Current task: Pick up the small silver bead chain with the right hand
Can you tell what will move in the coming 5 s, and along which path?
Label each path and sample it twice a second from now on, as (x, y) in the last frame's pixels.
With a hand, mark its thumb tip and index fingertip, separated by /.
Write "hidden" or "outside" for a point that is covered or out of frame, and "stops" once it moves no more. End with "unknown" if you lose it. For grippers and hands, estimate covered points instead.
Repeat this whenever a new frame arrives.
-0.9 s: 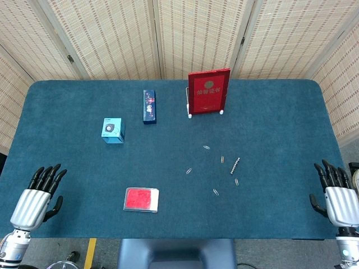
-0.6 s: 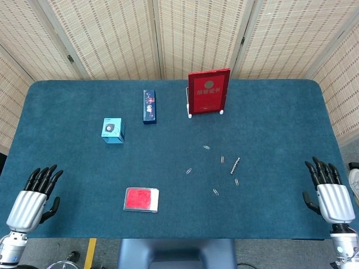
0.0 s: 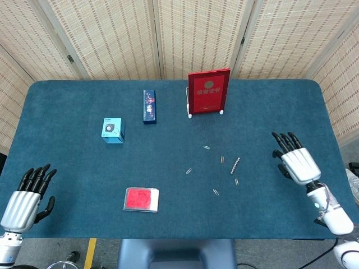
silver bead chain: (235, 166) (235, 166) (235, 166) (235, 166) (235, 166) (236, 166) (234, 166) (233, 163) (233, 161) (235, 157) (232, 156)
left hand: (53, 197)/(56, 170) (50, 197)/(54, 169) (45, 195)/(48, 168) (47, 197)/(46, 168) (47, 198)/(46, 169) (46, 198)/(45, 169) (45, 198)/(44, 169) stops
right hand: (279, 165)/(274, 156) (252, 161)/(246, 154) (240, 159)/(235, 155) (238, 159)/(233, 155) (237, 159)/(233, 155) (236, 159)/(232, 155) (235, 158)/(231, 154) (235, 157)/(231, 152) (236, 156)/(233, 151) (239, 153)/(235, 149) (234, 153)/(230, 148)

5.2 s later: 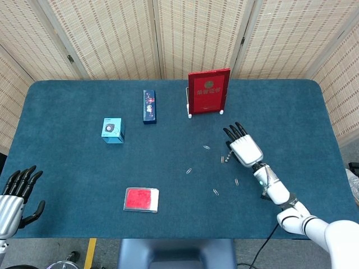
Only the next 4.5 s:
silver bead chain: (230, 155) (228, 154) (224, 154) (232, 161) (241, 175) (240, 172) (260, 171) (283, 175) (278, 176) (272, 171)
metal paper clip: (222, 160) (222, 160) (222, 159) (229, 166) (237, 180) (236, 177) (255, 176) (276, 179) (273, 180) (276, 178)
metal paper clip: (237, 182) (237, 182) (237, 182) (237, 182) (237, 182) (236, 179) (254, 177) (275, 180) (273, 182) (278, 180)
left hand: (43, 201)/(42, 171) (43, 201)/(43, 171) (43, 201)/(42, 171) (43, 201)/(43, 172) (45, 202)/(44, 173) (45, 201)/(45, 172) (48, 201)/(49, 172) stops
right hand: (232, 152)/(228, 147) (231, 152)/(227, 147) (226, 151)/(223, 146) (234, 159)/(231, 155) (243, 173)/(240, 170) (243, 170)/(240, 166) (263, 170)/(262, 166) (287, 174)/(287, 170) (282, 175)/(278, 166) (285, 175)/(281, 149)

